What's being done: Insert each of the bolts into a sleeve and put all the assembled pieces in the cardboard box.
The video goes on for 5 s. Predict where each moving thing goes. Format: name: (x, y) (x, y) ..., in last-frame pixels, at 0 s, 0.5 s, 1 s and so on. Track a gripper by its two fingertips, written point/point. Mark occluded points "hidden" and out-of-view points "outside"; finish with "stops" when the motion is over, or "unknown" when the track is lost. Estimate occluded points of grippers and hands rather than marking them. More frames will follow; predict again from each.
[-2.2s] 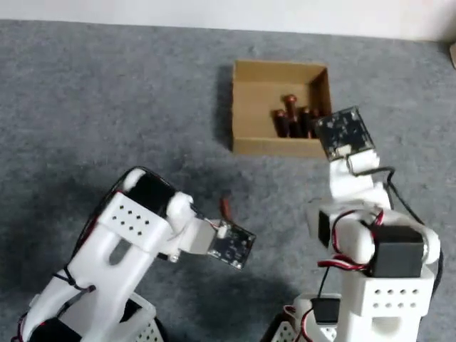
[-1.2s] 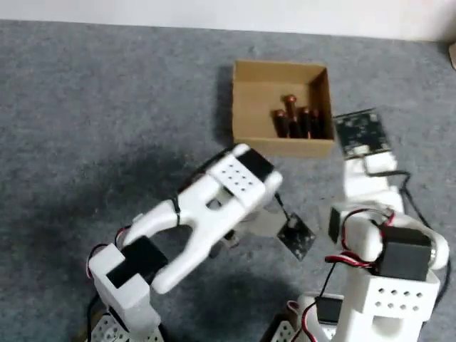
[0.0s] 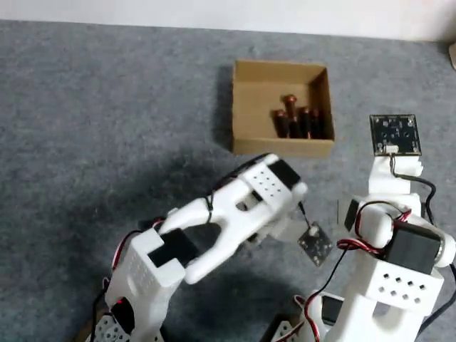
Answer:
copper bolt: hidden hidden hidden (222, 223) hidden hidden hidden (163, 145) (130, 150) (68, 176) (43, 187)
left gripper: (228, 217)/(217, 234) (227, 218)/(218, 232) (226, 219)/(219, 230) (225, 220)/(219, 227) (227, 198)/(223, 206) (220, 188)/(218, 197) (197, 170)/(199, 176) (165, 142)/(173, 145) (124, 142)/(136, 144) (57, 168)/(70, 167) (31, 179)/(44, 176)
right gripper: (353, 212)/(387, 214) (352, 213)/(386, 215) (351, 214)/(385, 216) (350, 215)/(385, 217) (344, 217)/(398, 219) (344, 211)/(411, 213) (339, 205)/(405, 207) (328, 205)/(390, 204) (291, 200)/(348, 191) (216, 223)/(256, 190) (174, 235)/(195, 202)

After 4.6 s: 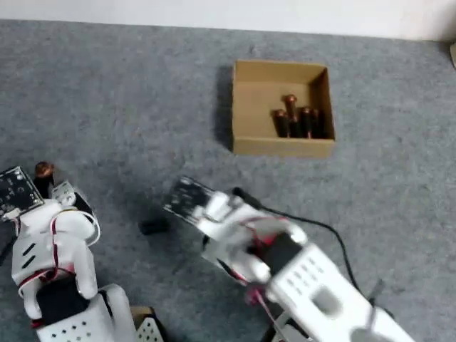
copper bolt: (54, 182) (40, 188) (39, 191) (40, 191) (40, 191) (38, 192) (37, 192) (61, 175) (113, 143) (214, 177) (242, 180)
black sleeve: (153, 226) (153, 226) hidden hidden hidden hidden hidden hidden hidden (266, 207) (264, 206)
left gripper: (42, 175)/(56, 172) (28, 180)/(41, 177) (27, 183)/(40, 179) (27, 183)/(41, 180) (27, 183)/(41, 180) (25, 184)/(39, 180) (24, 184)/(38, 180) (46, 167)/(60, 163) (95, 135)/(108, 128) (198, 164)/(214, 163) (230, 162)/(246, 165)
right gripper: (199, 229)/(236, 190) (168, 237)/(185, 205) (155, 237)/(164, 211) (152, 236)/(159, 214) (152, 234)/(157, 217) (152, 229)/(156, 217) (161, 207)/(166, 195) (190, 179)/(199, 169) (231, 176)/(246, 167) (256, 207)/(274, 198) (253, 207)/(271, 197)

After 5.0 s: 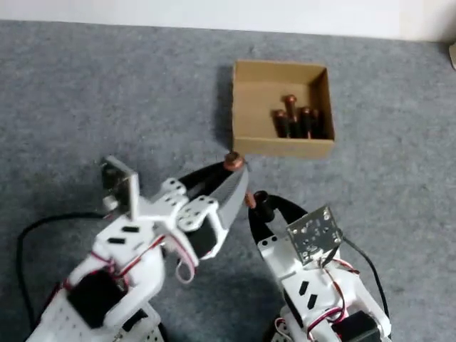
copper bolt: (242, 180) (246, 177) (250, 174) (254, 172) (262, 186) (271, 195) (279, 197) (282, 195) (288, 173) (298, 142) (307, 111)
black sleeve: (264, 206) (262, 208) (261, 210) (259, 212) (266, 206) (273, 200) (279, 198) (282, 193) (288, 171) (298, 140) (307, 109)
left gripper: (230, 162)/(246, 165) (235, 159)/(251, 162) (241, 155)/(255, 158) (246, 151)/(260, 155) (255, 169)/(268, 174) (262, 181)/(274, 186) (256, 183)/(283, 194) (255, 190)/(281, 200) (238, 182)/(254, 188) (204, 162)/(216, 166) (170, 143)/(179, 145)
right gripper: (253, 207)/(271, 197) (252, 209)/(270, 199) (250, 210)/(268, 200) (249, 212)/(266, 201) (257, 205)/(275, 196) (265, 198)/(283, 191) (270, 193)/(288, 189) (272, 188)/(292, 186) (278, 167)/(297, 166) (289, 138)/(306, 137) (299, 109)/(315, 108)

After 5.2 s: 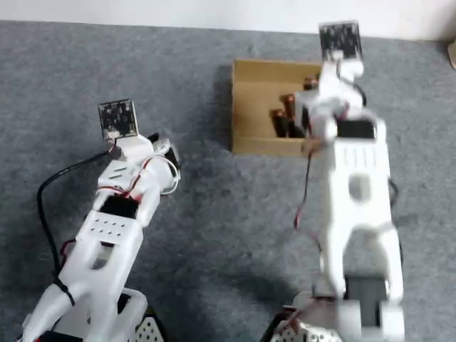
copper bolt: (311, 98) hidden hidden hidden (285, 118) stops
black sleeve: (311, 96) hidden hidden hidden (284, 114) stops
copper bolt with black sleeve: (282, 126) (275, 128) (267, 129) (259, 131) stops
left gripper: (156, 135)/(165, 137) (156, 134)/(165, 137) (156, 134)/(165, 136) (156, 134)/(165, 136) (155, 133)/(163, 135) (133, 158)/(145, 157) (128, 200)/(137, 199) (129, 228)/(138, 228) (134, 240)/(143, 242) stops
right gripper: (304, 98)/(318, 97) (294, 103)/(310, 102) (285, 109)/(302, 107) (276, 115)/(294, 113) (289, 98)/(314, 98) (348, 20)/(410, 18) (359, 129)/(455, 125) (330, 196)/(400, 203) (314, 204)/(357, 207) (317, 228)/(349, 236) (348, 260)/(362, 269)

